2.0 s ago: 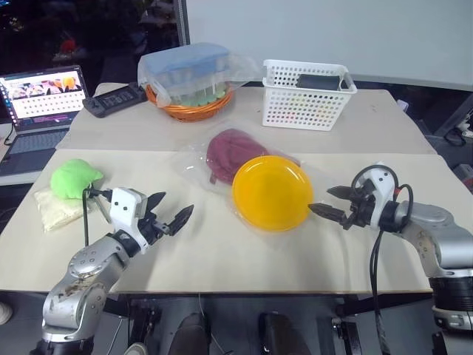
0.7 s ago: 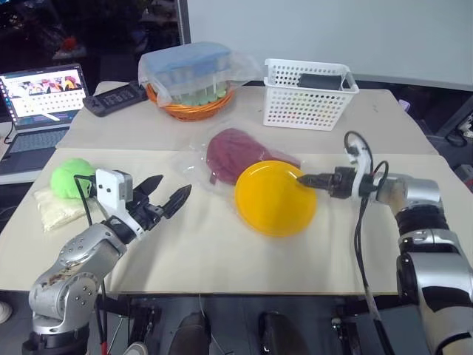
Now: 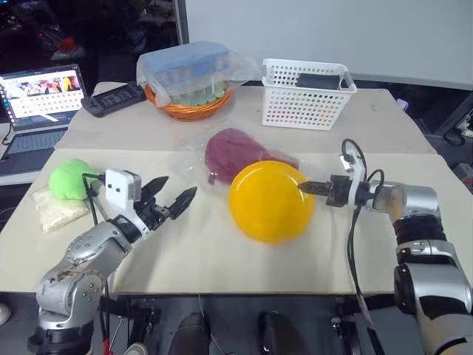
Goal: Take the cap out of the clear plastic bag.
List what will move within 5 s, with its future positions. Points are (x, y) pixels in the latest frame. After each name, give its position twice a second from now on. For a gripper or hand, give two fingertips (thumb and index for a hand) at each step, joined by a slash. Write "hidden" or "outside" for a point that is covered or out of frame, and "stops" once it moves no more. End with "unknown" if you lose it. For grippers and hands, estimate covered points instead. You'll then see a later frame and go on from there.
yellow plate: (271, 201) (325, 141) (397, 164) (394, 170) stops
clear plastic bag: (253, 177) (253, 177) (253, 177) (248, 177) (253, 177) (253, 177) (253, 177) (253, 177) (250, 176) (246, 175) (242, 173)
left gripper: (169, 176)/(197, 186) (171, 179)/(199, 190) (178, 180)/(205, 192) (182, 180)/(209, 192) (193, 180)/(219, 195) (197, 181)/(222, 197) stops
right gripper: (297, 186)/(301, 187) (359, 142)/(362, 140) (429, 166)/(432, 162) (423, 187)/(428, 170) (347, 194)/(371, 178) (327, 195)/(348, 180) (341, 182)/(364, 168) (343, 184)/(365, 170) (334, 183)/(355, 167) (316, 177)/(336, 159) (299, 180)/(313, 156)

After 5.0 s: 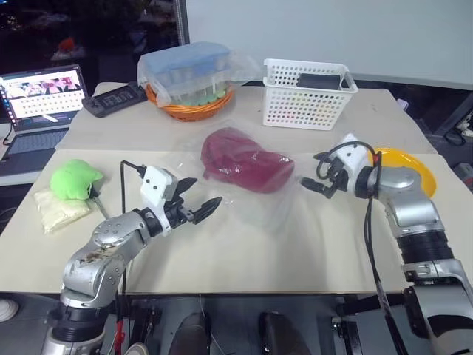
dark red cap: (245, 161) (244, 161) (234, 154) (202, 147) (207, 147) (212, 147) (218, 146) stops
clear plastic bag: (242, 173) (240, 173) (229, 160) (201, 154) (205, 156) (211, 158) (217, 160) stops
left gripper: (197, 178)/(222, 197) (197, 179)/(222, 197) (196, 178)/(220, 197) (160, 166)/(189, 183) (158, 168)/(186, 188) (154, 172)/(179, 195) (154, 175)/(176, 201) (163, 175)/(185, 201) (171, 172)/(191, 197) (168, 173)/(188, 199) (166, 174)/(187, 199)
right gripper: (299, 180)/(313, 156) (299, 184)/(302, 169) (279, 175)/(281, 173) (205, 167)/(207, 164) (213, 178)/(219, 165) (228, 188)/(236, 165) (239, 195)/(249, 165) (272, 190)/(284, 163) (281, 182)/(296, 156) (286, 191)/(299, 165) (281, 195)/(294, 171)

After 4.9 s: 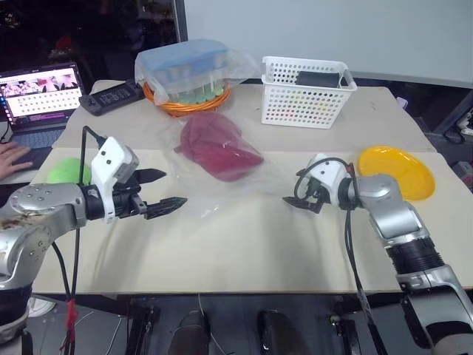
dark red cap: (218, 146) (218, 146) (217, 146) (216, 146) (216, 146) (213, 146) (214, 146) (213, 146) (210, 146) (211, 146) (204, 146)
clear plastic bag: (217, 160) (217, 156) (215, 159) (215, 159) (215, 159) (211, 158) (209, 157) (206, 153) (202, 150) (203, 150) (199, 146)
left gripper: (166, 174)/(188, 199) (164, 175)/(186, 200) (162, 173)/(184, 198) (163, 173)/(185, 198) (165, 173)/(186, 198) (167, 172)/(187, 198) (162, 173)/(185, 198) (177, 165)/(199, 192) (229, 161)/(247, 191) (243, 174)/(249, 183) (226, 112)/(229, 116)
right gripper: (282, 198)/(296, 174) (273, 182)/(289, 158) (275, 181)/(288, 156) (279, 182)/(291, 158) (280, 184)/(294, 161) (270, 176)/(286, 154) (255, 175)/(261, 152) (249, 157)/(252, 151) (242, 155)/(244, 153) (243, 155)/(246, 153) (220, 133)/(222, 130)
human hand: (0, 146)/(17, 143) (0, 141)/(16, 129) (0, 142)/(16, 135) (0, 149)/(17, 144) (0, 156)/(18, 151) (0, 158)/(15, 155) (0, 156)/(15, 151) outside outside outside outside

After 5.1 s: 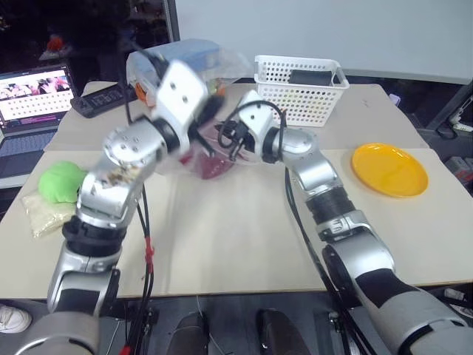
dark red cap: (202, 146) (200, 147) (201, 146) (201, 145) (201, 145) (200, 148) (199, 147) (193, 148) (192, 148) (194, 147) (196, 146)
clear plastic bag: (198, 145) (196, 144) (196, 142) (197, 143) (196, 144) (195, 146) (194, 147) (190, 150) (190, 150) (191, 149) (194, 149)
left gripper: (221, 96)/(224, 100) (206, 75)/(209, 78) (226, 134)/(229, 137) (194, 142)/(197, 144) (183, 152)/(186, 154) (185, 185)/(188, 188) (189, 151)/(192, 154) (204, 187)/(206, 190) (208, 190)/(211, 193) (212, 158)/(215, 162) (217, 133)/(221, 138)
right gripper: (214, 127)/(217, 124) (205, 118)/(208, 116) (207, 114)/(210, 112) (211, 115)/(213, 113) (212, 116)/(214, 114) (212, 120)/(214, 118) (207, 128)/(209, 126) (209, 127)/(212, 125) (207, 131)/(209, 129) (203, 139)/(205, 136) (202, 144)/(205, 141)

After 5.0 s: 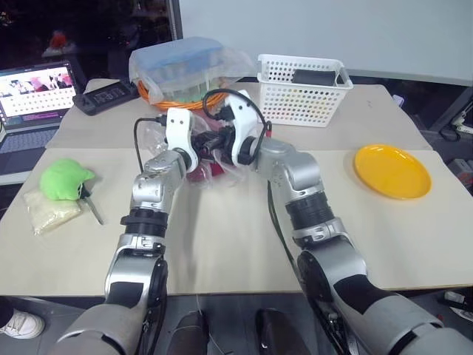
yellow plate: (392, 172) (385, 170) (379, 168) (381, 169) (389, 172) (390, 172) (391, 172) (394, 173) (393, 173) (388, 171) (386, 171)
dark red cap: (196, 146) (188, 152) (182, 156) (184, 155) (185, 153) (186, 151) (187, 151) (193, 153) (198, 167) (188, 171) (216, 104)
clear plastic bag: (194, 149) (187, 154) (181, 159) (182, 158) (180, 157) (182, 156) (185, 155) (189, 157) (193, 164) (192, 168) (191, 163)
left gripper: (217, 133)/(221, 138) (197, 175)/(200, 179) (172, 220)/(174, 223) (163, 225)/(170, 229) (177, 179)/(203, 185) (179, 159)/(202, 170) (185, 166)/(200, 171) (182, 156)/(195, 160) (187, 166)/(191, 169) (174, 166)/(178, 170) (182, 67)/(186, 71)
right gripper: (202, 144)/(205, 141) (196, 141)/(199, 139) (190, 139)/(192, 137) (193, 141)/(195, 138) (186, 146)/(188, 144) (189, 143)/(191, 141) (194, 139)/(196, 137) (203, 142)/(205, 140) (211, 173)/(214, 170) (212, 191)/(214, 188) (214, 198)/(217, 195)

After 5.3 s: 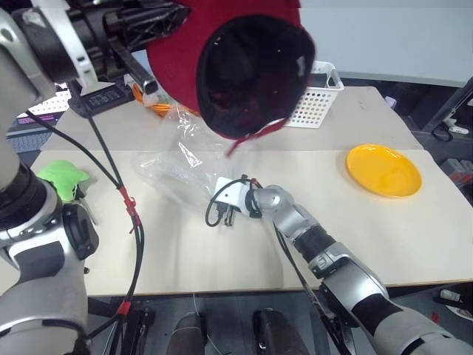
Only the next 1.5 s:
dark red cap: (233, 63) (210, 88) (187, 125) (163, 163)
clear plastic bag: (191, 160) (198, 160) (205, 159) (213, 159)
left gripper: (186, 7)/(190, 11) (180, 35)/(192, 45) (177, 80)/(200, 97) (174, 124)/(208, 149)
right gripper: (216, 203)/(218, 200) (216, 201)/(219, 193) (216, 198)/(220, 184) (215, 196)/(220, 176)

